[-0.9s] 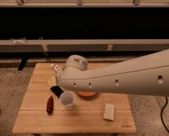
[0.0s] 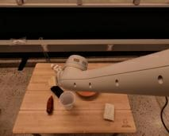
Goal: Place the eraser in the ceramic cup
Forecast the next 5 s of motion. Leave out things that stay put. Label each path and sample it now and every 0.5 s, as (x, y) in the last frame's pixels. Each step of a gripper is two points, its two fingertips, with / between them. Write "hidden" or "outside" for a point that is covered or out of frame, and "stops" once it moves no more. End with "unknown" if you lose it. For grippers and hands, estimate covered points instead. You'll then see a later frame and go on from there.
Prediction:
black rectangular eraser: (57, 92) (57, 92) (57, 92) (57, 92) (57, 92) (57, 92) (57, 92) (58, 92) (58, 92) (58, 92) (57, 86)
robot's right gripper: (51, 84)/(72, 78) (51, 84)/(72, 78) (51, 84)/(72, 78) (48, 84)/(68, 76) (41, 86)/(58, 76) (43, 90)/(58, 80) (46, 92)/(59, 82) (48, 94)/(61, 83) (50, 94)/(59, 87) (53, 90)/(55, 89) (52, 82)/(53, 81)

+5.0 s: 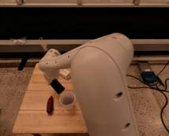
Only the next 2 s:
black rectangular eraser: (57, 86) (57, 83) (58, 82) (61, 87) (65, 92)
robot's right gripper: (52, 82)/(53, 81) (48, 73)/(49, 72) (55, 76)/(56, 75) (55, 83)/(62, 80) (53, 87)/(69, 80)

